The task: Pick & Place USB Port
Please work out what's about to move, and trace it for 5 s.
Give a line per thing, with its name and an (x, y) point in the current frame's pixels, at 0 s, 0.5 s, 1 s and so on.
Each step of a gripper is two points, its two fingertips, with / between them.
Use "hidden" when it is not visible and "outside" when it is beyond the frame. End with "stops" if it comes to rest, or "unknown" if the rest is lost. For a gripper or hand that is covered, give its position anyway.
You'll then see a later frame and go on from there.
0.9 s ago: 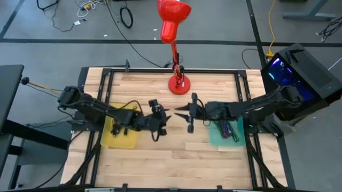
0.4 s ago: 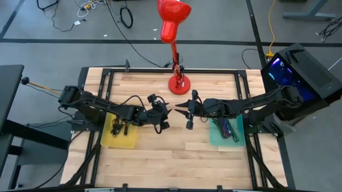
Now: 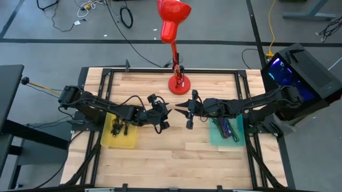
robot's left gripper: (169, 104)/(172, 109) (167, 103)/(170, 108) (145, 104)/(147, 109) (135, 102)/(137, 107) (129, 93)/(131, 97) (126, 87)/(129, 90) (125, 85)/(128, 89) stops
robot's right gripper: (175, 109)/(175, 106) (177, 108)/(177, 105) (200, 108)/(201, 104) (206, 113)/(207, 110) (215, 107)/(215, 104) (222, 100)/(222, 97) stops

